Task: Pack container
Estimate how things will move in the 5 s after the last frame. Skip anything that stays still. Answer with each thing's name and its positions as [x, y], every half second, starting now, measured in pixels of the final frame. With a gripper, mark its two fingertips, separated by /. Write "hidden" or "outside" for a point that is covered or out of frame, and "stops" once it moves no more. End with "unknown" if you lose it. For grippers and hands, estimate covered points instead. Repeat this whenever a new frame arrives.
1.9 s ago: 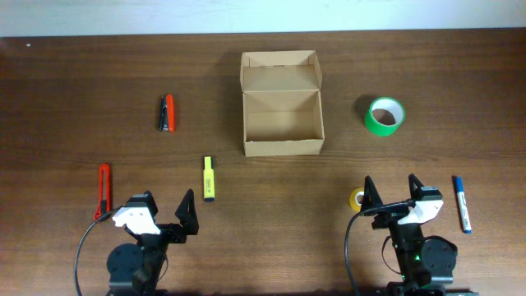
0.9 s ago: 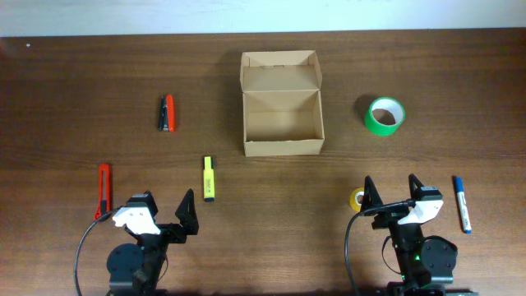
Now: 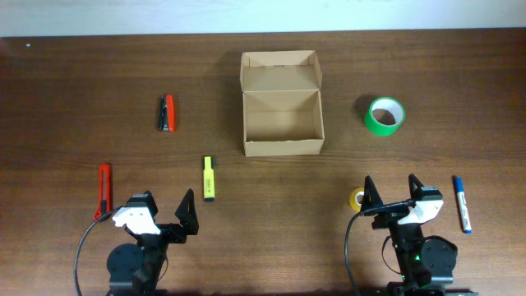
robot's left gripper: [152, 192]/[190, 191] [152, 192]/[190, 191] [149, 191]/[188, 188] [124, 162]/[171, 159] [112, 81]/[164, 87] [119, 79]/[168, 86] [110, 83]/[157, 88] [116, 89]/[161, 94] [117, 91]/[161, 96] stops
robot's right gripper: [368, 178]/[408, 175] [368, 178]/[408, 175] [368, 178]/[408, 175] [385, 174]/[429, 176] [393, 124]/[443, 124] [378, 105]/[420, 104] [372, 86]/[409, 90] [364, 97]/[398, 100] [352, 110]/[383, 111] [351, 113]/[379, 114] [352, 120]/[376, 121]

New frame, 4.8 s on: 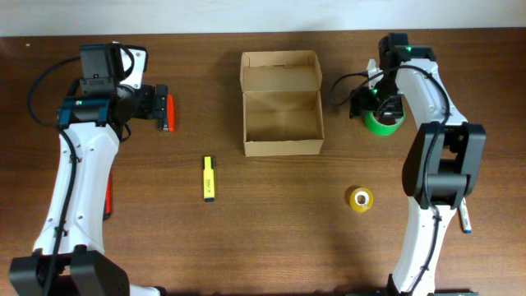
green tape roll: [384, 116] [384, 116] [385, 115] [395, 88] [360, 68] [312, 84] [302, 97] [298, 98] [297, 101] [299, 104] [304, 105]
robot's right gripper: [351, 117]/[377, 118] [360, 120]/[370, 120] [366, 122]/[366, 122] [377, 80]/[377, 80] [341, 65]/[341, 65] [284, 93]/[285, 93] [285, 111]/[285, 111] [281, 109]/[281, 108] [279, 114]/[279, 114] [286, 112]/[287, 112] [288, 113]/[288, 113]

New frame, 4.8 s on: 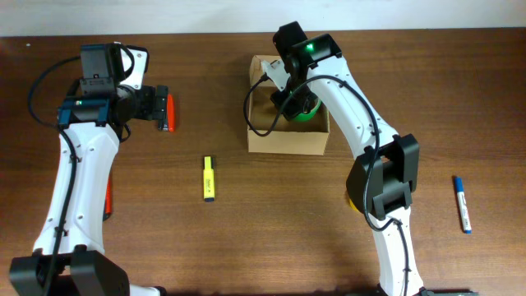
green tape roll: [303, 104] [306, 106] [302, 109] [304, 116] [305, 123] [309, 122] [311, 123] [309, 127] stops
robot's right gripper: [287, 112]/[287, 112] [290, 113]/[290, 113] [286, 118]/[286, 118] [286, 120]/[287, 120] [291, 132]/[291, 132] [298, 128]/[298, 128] [297, 130]/[297, 129] [290, 138]/[306, 128] [288, 98]/[312, 84] [378, 98]/[423, 89] [445, 143]/[494, 145]

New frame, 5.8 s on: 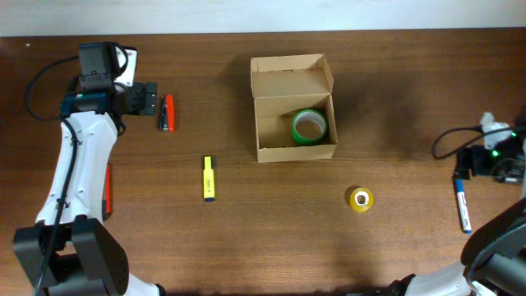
blue and white marker: [462, 204] [462, 204] [462, 204] [462, 204] [462, 204] [462, 204] [462, 204] [462, 204] [463, 204] [459, 194] [431, 140]
robot's left gripper: [104, 93]/[148, 97] [98, 94]/[143, 97] [99, 95]/[143, 98] [100, 99]/[144, 102] [100, 99]/[144, 102] [101, 104]/[145, 107] stops
robot's right gripper: [458, 177]/[498, 181] [457, 195]/[495, 203] [455, 197]/[489, 205] [450, 202]/[483, 207] [451, 204]/[483, 205] [440, 203]/[469, 202] [441, 203]/[469, 205] [447, 202]/[471, 205] [457, 203]/[468, 205] [464, 203]/[465, 203] [489, 157]/[489, 157]

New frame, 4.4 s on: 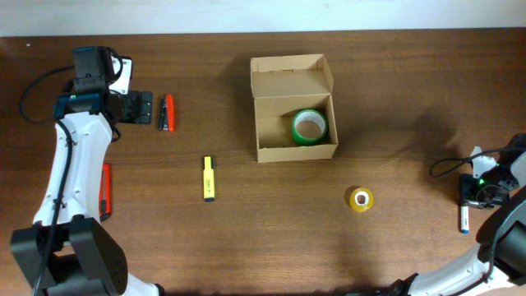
blue and white marker: [464, 205] [436, 150] [408, 96] [381, 42] [329, 73] [304, 105] [295, 132] [294, 145] [292, 148] stops
robot's right gripper: [464, 204]/[465, 204] [482, 170]/[482, 171] [464, 74]/[464, 74] [371, 43]/[371, 43] [311, 79]/[311, 79] [300, 110]/[300, 110] [292, 134]/[292, 134] [291, 145]/[292, 141] [288, 149]/[293, 132] [326, 80]/[346, 63] [389, 162]/[416, 155]

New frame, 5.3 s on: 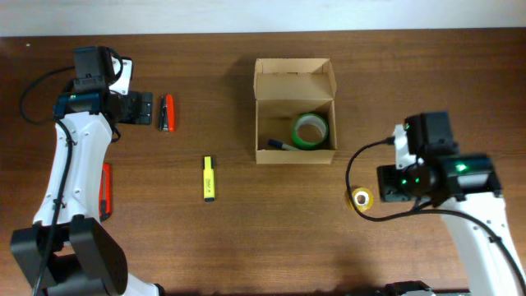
small yellow tape roll: [361, 199] [361, 199] [361, 199] [361, 199] [362, 199] [365, 198] [368, 185] [372, 164] [349, 141] [327, 118] [314, 104]
robot's right gripper: [380, 185]/[406, 183] [367, 190]/[391, 193] [364, 195]/[386, 198] [368, 200]/[390, 204] [367, 199]/[388, 203] [364, 199]/[384, 203] [374, 199]/[375, 199] [380, 162]/[380, 162] [403, 90]/[403, 90] [346, 78]/[347, 78] [319, 102]/[319, 102]

